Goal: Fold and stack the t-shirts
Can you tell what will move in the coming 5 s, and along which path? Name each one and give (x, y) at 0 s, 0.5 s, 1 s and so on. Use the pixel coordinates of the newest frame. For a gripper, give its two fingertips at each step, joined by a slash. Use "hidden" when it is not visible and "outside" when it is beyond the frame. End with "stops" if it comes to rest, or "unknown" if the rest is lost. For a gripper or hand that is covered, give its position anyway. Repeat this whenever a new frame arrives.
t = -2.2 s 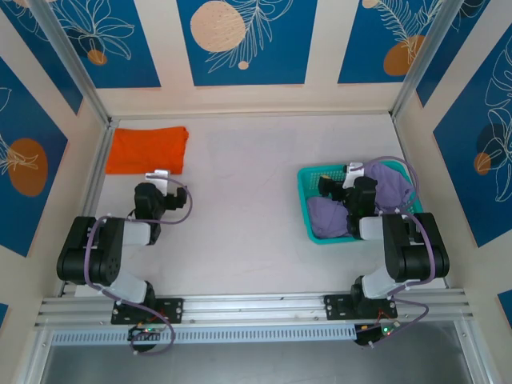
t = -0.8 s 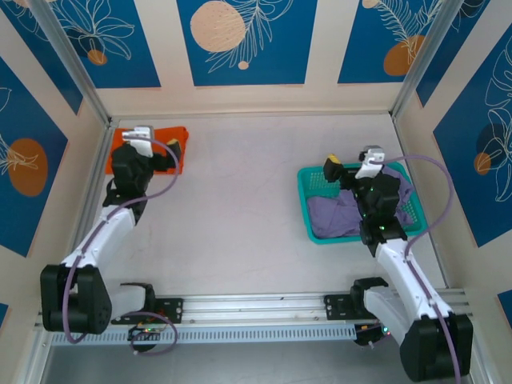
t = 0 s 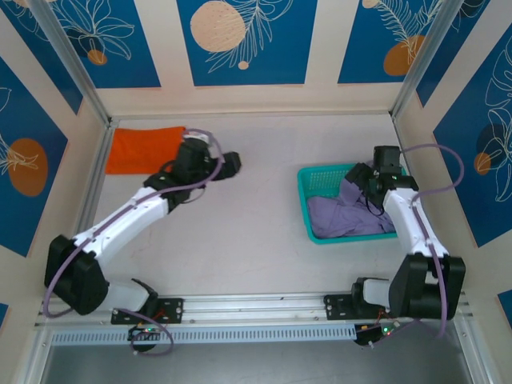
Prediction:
purple t-shirt: (362, 205) (352, 192) (325, 165) (256, 147) (237, 216) stops
teal plastic basket: (361, 202) (361, 202) (361, 202) (361, 202) (361, 202) (360, 202) (361, 165) (366, 140) (370, 122) stops
light blue t-shirt: hidden hidden (354, 209) (354, 209) (354, 209) (353, 209) (353, 170) (358, 144) (365, 126) stops
robot's left gripper: (208, 164)/(234, 159) (230, 195)/(257, 199) (227, 188)/(256, 189) (186, 164)/(216, 158) (194, 200)/(221, 195) (213, 224)/(228, 224) (218, 225)/(218, 225) (216, 224)/(216, 224) (212, 222)/(218, 222) (197, 213)/(217, 207) (228, 218)/(238, 216)
robot's right gripper: (355, 177)/(374, 194) (350, 198)/(350, 198) (331, 116)/(332, 117) (278, 96)/(278, 96) (279, 177)/(301, 180) (300, 219)/(316, 221) (309, 180)/(311, 179) (319, 137)/(323, 136) (320, 134)/(336, 132) (280, 177)/(298, 178) (268, 252)/(284, 251)

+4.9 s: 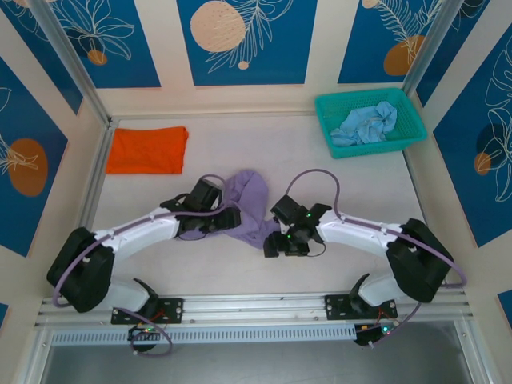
purple t-shirt: (237, 216) (236, 216) (240, 216) (263, 225) (262, 226) (263, 197) (265, 168) (261, 156) (248, 203) (250, 222) (250, 222)
robot's left gripper: (221, 224)/(238, 221) (233, 213)/(233, 213) (224, 196)/(229, 196) (238, 216)/(260, 213) (268, 214)/(268, 214) (183, 147)/(183, 147) (162, 138)/(162, 138) (168, 91)/(168, 91) (126, 198)/(152, 184) (180, 200)/(203, 190) (173, 243)/(191, 235)
robot's right gripper: (270, 253)/(288, 253) (270, 249)/(271, 249) (281, 218)/(281, 218) (290, 218)/(291, 218) (296, 223)/(296, 224) (324, 185)/(325, 185) (332, 166)/(333, 167) (337, 119)/(338, 119) (298, 219)/(312, 222) (274, 172)/(287, 175) (253, 151)/(268, 151)

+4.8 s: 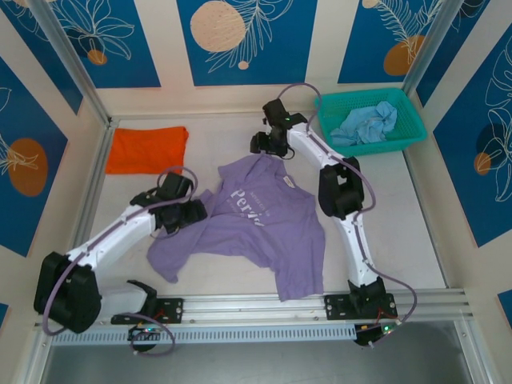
purple t-shirt: (250, 222) (250, 222) (256, 217) (265, 210) (274, 203) stops
robot's left gripper: (181, 223)/(201, 215) (175, 260)/(187, 255) (181, 250)/(181, 250) (190, 197)/(190, 197) (152, 152)/(172, 132) (187, 181)/(211, 173) (190, 173)/(207, 170) (192, 176)/(202, 175) (197, 178)/(197, 178) (177, 131)/(177, 131) (132, 158)/(151, 143)
robot's right gripper: (255, 151)/(271, 152) (259, 154)/(260, 154) (276, 144)/(276, 144) (313, 134)/(313, 134) (308, 99)/(321, 106) (300, 161)/(316, 168) (301, 205)/(314, 212) (303, 204)/(316, 212) (310, 203)/(322, 211) (320, 203)/(328, 211) (319, 201)/(329, 211)

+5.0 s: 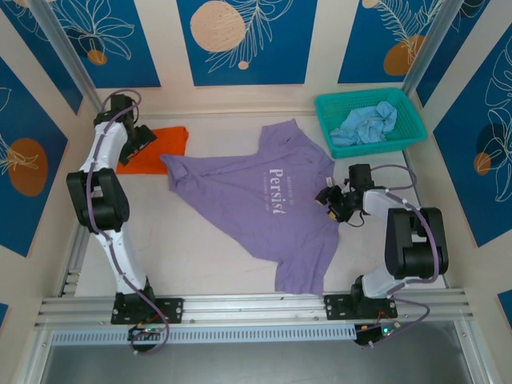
robot's left gripper: (132, 159)/(150, 143) (163, 206)/(180, 196) (145, 225)/(162, 214) (152, 228)/(167, 218) (171, 222)/(182, 215) (212, 204)/(223, 198) (247, 206)/(257, 199) (247, 200)/(247, 200) (249, 189)/(249, 189) (248, 170)/(268, 171) (196, 209)/(209, 203)
robot's right gripper: (319, 201)/(329, 211) (279, 207)/(294, 211) (216, 225)/(230, 222) (223, 221)/(223, 221) (236, 196)/(237, 196) (254, 187)/(256, 188) (263, 185)/(266, 188) (264, 188)/(268, 192) (268, 200)/(277, 207) (281, 196)/(292, 204) (267, 227)/(281, 230)

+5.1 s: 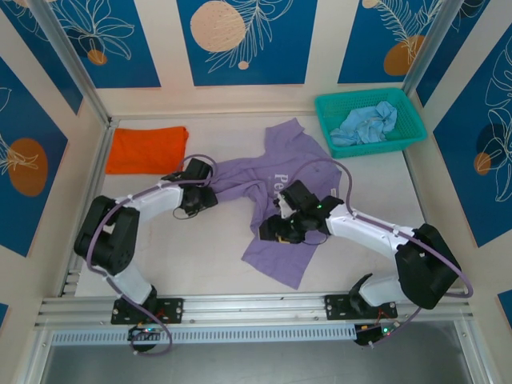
purple t-shirt: (275, 197) (275, 197) (272, 190) (267, 182) (269, 177) stops
robot's left gripper: (198, 208)/(211, 202) (206, 195)/(206, 195) (200, 129)/(200, 129) (205, 142)/(218, 136) (197, 191)/(210, 183) (219, 174)/(219, 174) (228, 162)/(228, 162) (211, 200)/(228, 208) (204, 219)/(213, 211) (217, 220)/(222, 210) (229, 210)/(235, 202)
robot's right gripper: (263, 237)/(277, 238) (252, 264)/(262, 262) (266, 259)/(267, 259) (284, 237)/(285, 237) (304, 222)/(305, 222) (311, 221)/(311, 221) stops

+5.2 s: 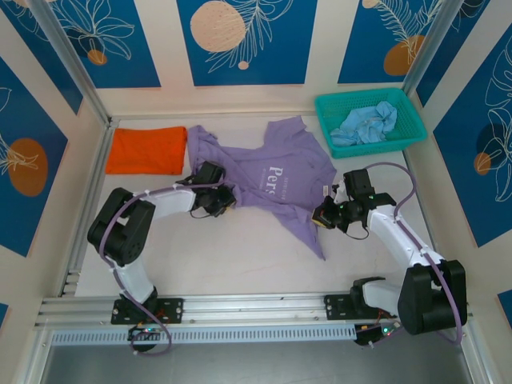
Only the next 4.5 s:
purple t-shirt: (267, 177) (261, 177) (253, 189) (248, 198) (248, 196) (249, 194) stops
robot's left gripper: (231, 205)/(233, 203) (193, 195)/(195, 194) (124, 238)/(145, 225) (133, 253)/(150, 238) (148, 248)/(162, 233) (146, 248)/(159, 234) (148, 248)/(160, 237) (152, 245)/(160, 237) stops
robot's right gripper: (313, 218)/(314, 219) (311, 212)/(312, 213) (279, 259)/(286, 259) (305, 227)/(316, 234) (305, 218)/(312, 222) (316, 192)/(330, 199) (300, 246)/(315, 253) (314, 249)/(327, 260) (331, 251)/(334, 253) (290, 206)/(296, 208)

